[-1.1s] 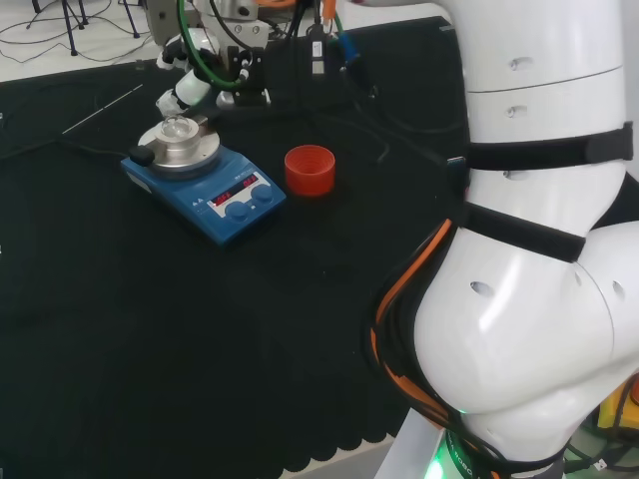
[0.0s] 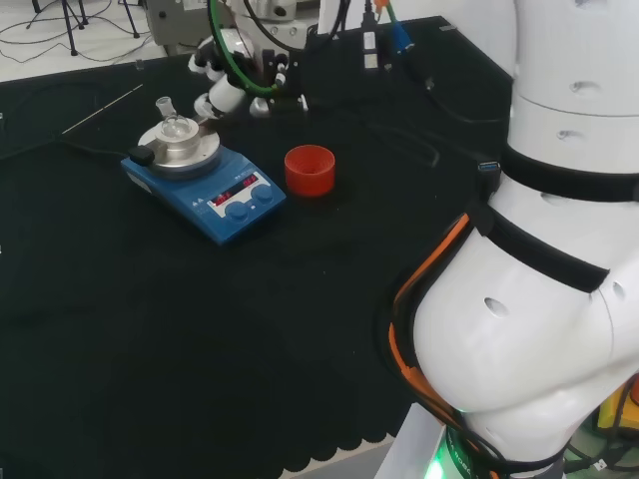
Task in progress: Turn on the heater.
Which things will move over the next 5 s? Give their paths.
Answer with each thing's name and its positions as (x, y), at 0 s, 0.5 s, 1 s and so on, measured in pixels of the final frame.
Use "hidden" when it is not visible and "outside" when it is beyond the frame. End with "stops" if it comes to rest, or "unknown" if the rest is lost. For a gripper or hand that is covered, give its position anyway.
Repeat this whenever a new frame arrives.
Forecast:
robot's hand: (204, 90) (242, 126) (256, 140) (259, 141) (260, 154) (266, 170) (265, 178) (266, 184) (269, 185) (273, 186) (274, 192)

